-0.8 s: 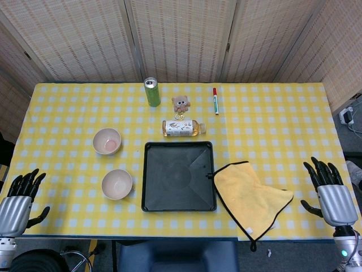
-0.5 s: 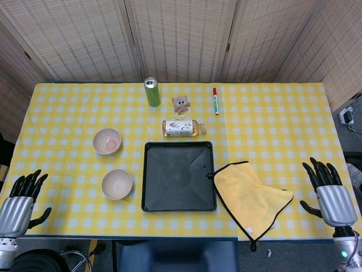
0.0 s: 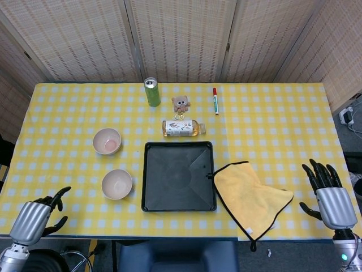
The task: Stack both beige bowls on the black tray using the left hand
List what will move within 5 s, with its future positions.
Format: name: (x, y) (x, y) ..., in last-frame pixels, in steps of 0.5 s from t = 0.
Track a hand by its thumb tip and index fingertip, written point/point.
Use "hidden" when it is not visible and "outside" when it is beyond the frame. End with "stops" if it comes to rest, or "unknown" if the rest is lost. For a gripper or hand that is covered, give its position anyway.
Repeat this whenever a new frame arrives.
beige bowl: (117, 185) (117, 185) (117, 185) (117, 185) (117, 182) (118, 177) (110, 158) (114, 153) (149, 160) (171, 172) (175, 175)
left robot hand: (67, 217)/(71, 188) (90, 217)/(93, 205) (104, 207)/(106, 196) (115, 202)/(117, 194) (117, 198)/(117, 195) (112, 192)/(112, 190) (105, 174)/(105, 172) (110, 169)/(109, 166) (141, 176)/(141, 173) (161, 185)/(163, 184) (167, 188)/(177, 171)
right robot hand: (300, 203)/(303, 164) (301, 202)/(304, 163) (301, 200)/(305, 162) (304, 199)/(308, 160) (306, 198)/(311, 159) (306, 198)/(310, 159) (306, 198)/(310, 160) (306, 198)/(311, 159) (304, 201)/(308, 162) (307, 202)/(311, 163) (308, 202)/(312, 163)

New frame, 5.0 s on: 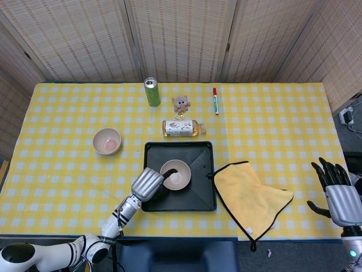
beige bowl with pink bottom: (107, 142) (107, 142) (107, 142) (107, 142) (110, 143) (123, 145) (142, 157) (165, 168) (175, 171) (179, 172) (177, 174)
left robot hand: (167, 188)/(177, 171) (140, 175)/(147, 159) (116, 163)/(120, 150) (107, 158)/(109, 150) (109, 157)/(109, 154) (118, 159)/(119, 157) (134, 172)/(134, 170) (154, 183)/(156, 181) (164, 185)/(166, 183) (169, 186)/(171, 184) (167, 188)/(171, 184)
right robot hand: (308, 202)/(312, 163) (305, 203)/(308, 164) (302, 204)/(305, 165) (302, 204)/(304, 165) (302, 203)/(304, 164) (301, 204)/(302, 165) (300, 207)/(301, 168) (301, 209)/(303, 169) (305, 209)/(308, 169) stops

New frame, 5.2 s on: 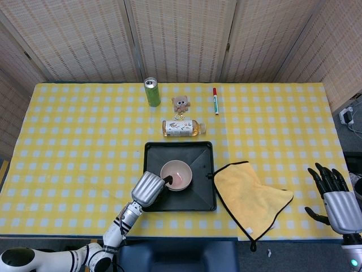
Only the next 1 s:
left robot hand: (166, 189)/(171, 184) (158, 190)/(169, 164) (81, 191)/(84, 162)
right robot hand: (305, 208)/(308, 168) (303, 210)/(305, 171) (296, 209)/(296, 171)

